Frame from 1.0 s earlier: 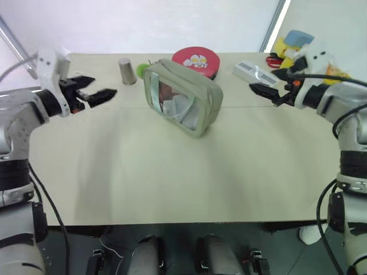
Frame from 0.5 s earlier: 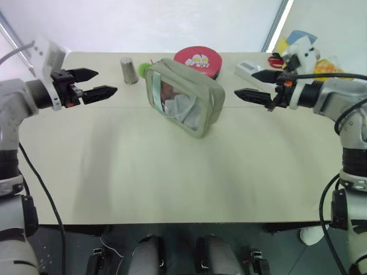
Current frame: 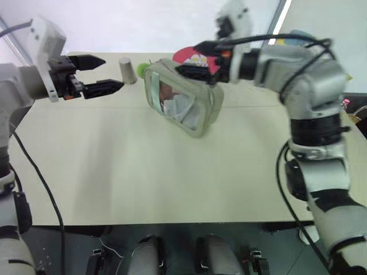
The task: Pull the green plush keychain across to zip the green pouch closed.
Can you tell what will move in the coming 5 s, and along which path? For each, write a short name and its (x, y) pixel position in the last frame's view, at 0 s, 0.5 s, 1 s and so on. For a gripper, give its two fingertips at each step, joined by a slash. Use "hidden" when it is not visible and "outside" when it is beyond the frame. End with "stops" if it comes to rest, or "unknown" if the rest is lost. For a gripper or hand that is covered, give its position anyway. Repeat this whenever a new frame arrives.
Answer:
green pouch with clear window: (183, 97) (183, 98) (183, 97) (180, 98) (182, 107) (187, 115) (188, 116) (186, 117) (185, 124) (188, 124) (190, 124)
green plush keychain: (144, 71) (145, 70) (145, 70) (142, 71) (136, 93) (137, 110) (138, 109) (136, 112) (134, 120) (136, 120) (137, 119)
left gripper: (106, 62)/(124, 84) (117, 80)/(136, 101) (117, 76)/(136, 98) (119, 76)/(138, 97) (108, 75)/(129, 95) (100, 72)/(122, 92) (104, 75)/(125, 95) (103, 77)/(124, 97) (103, 76)/(124, 96) (110, 83)/(130, 103) (118, 92)/(137, 110)
right gripper: (193, 48)/(175, 69) (181, 85)/(175, 97) (183, 79)/(173, 94) (181, 87)/(177, 92) (190, 95)/(188, 100) (197, 100)/(196, 110) (193, 88)/(192, 113) (193, 107)/(192, 113) (192, 110)/(191, 119) (203, 110)/(203, 121) (221, 111)/(218, 119)

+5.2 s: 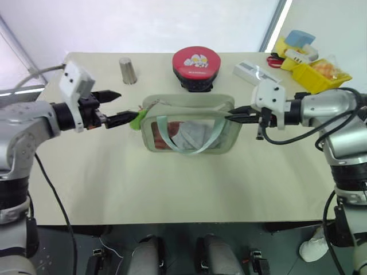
green plush keychain: (138, 119) (140, 106) (141, 90) (161, 93) (172, 95) (173, 93) (175, 94) (175, 95) (180, 89) (229, 77) hidden
left gripper: (122, 95)/(139, 113) (130, 97)/(141, 109) (136, 91)/(140, 96) (151, 93)/(156, 102) (147, 91)/(158, 111) (143, 104)/(150, 115) (147, 110)/(149, 114) (148, 111)/(149, 115) (148, 111)/(150, 115) (151, 112)/(153, 115) (153, 113)/(155, 116)
right gripper: (228, 112)/(224, 117) (226, 111)/(223, 117) (224, 110)/(221, 116) (222, 109)/(219, 115) (221, 108)/(218, 113) (222, 106)/(219, 112) (210, 94)/(207, 108) (188, 83)/(183, 99) (183, 88)/(178, 95) (230, 77)/(226, 82) (247, 105)/(243, 111)

